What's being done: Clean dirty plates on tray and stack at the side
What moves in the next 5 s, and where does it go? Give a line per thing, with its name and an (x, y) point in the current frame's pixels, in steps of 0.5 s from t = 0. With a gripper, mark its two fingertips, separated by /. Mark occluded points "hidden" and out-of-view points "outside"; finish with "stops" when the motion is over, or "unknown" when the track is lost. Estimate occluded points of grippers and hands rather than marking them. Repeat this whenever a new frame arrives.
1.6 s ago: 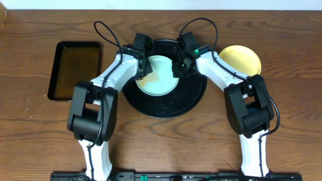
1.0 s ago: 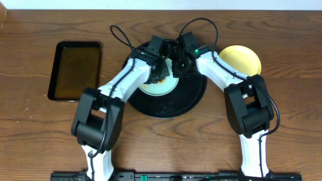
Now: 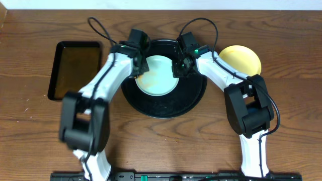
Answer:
pale green plate: (157, 75) (167, 70) (174, 62) (178, 52) (182, 41) (174, 55) (170, 66) (180, 69) (180, 69) (180, 69) (167, 72)
green and orange sponge: (139, 73) hidden hidden hidden (74, 77) stops
robot's left gripper: (135, 71)/(136, 70) (112, 59)/(113, 58) (105, 58)/(106, 58) (72, 60)/(73, 59) (75, 73)/(75, 72) stops
robot's right gripper: (178, 73)/(178, 73) (184, 75)/(184, 75) (198, 55)/(198, 55) (188, 49)/(188, 49) (187, 32)/(187, 32) (184, 36)/(184, 36) (202, 50)/(202, 50) (229, 51)/(235, 54) (186, 71)/(204, 76) (185, 81)/(196, 85) (187, 80)/(187, 80)

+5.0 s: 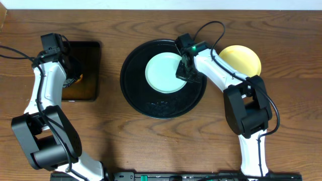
pale green plate: (167, 72) (210, 68) (246, 65) (240, 64) stops
green and orange sponge: (74, 77) (74, 77) (74, 77) (74, 77) (74, 84) stops
robot's left gripper: (75, 75)/(75, 74) (75, 75)/(75, 74) (75, 75)/(75, 74) (75, 75)/(75, 74) (76, 78)/(79, 76) (74, 74)/(86, 62) (61, 66)/(75, 51) stops
robot's right gripper: (187, 80)/(187, 80) (233, 53)/(233, 53) (265, 64)/(266, 64) (230, 62)/(240, 67) (163, 71)/(186, 68) (161, 77)/(184, 73) (189, 83)/(218, 80) (196, 96)/(225, 92) (197, 96)/(225, 92) (211, 98)/(235, 97) (224, 106)/(247, 103)

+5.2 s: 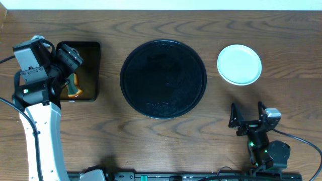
robot's left gripper: (61, 66)/(76, 51) (61, 66)/(76, 51) (61, 66)/(76, 51) (62, 68)/(76, 53) (75, 100)/(92, 91) (87, 102)/(105, 97) (89, 109)/(107, 104) (96, 109)/(114, 107) (92, 109)/(112, 106) (89, 106)/(109, 103) (88, 105)/(109, 103)
robot's right gripper: (233, 103)/(257, 102) (237, 103)/(265, 101) stops

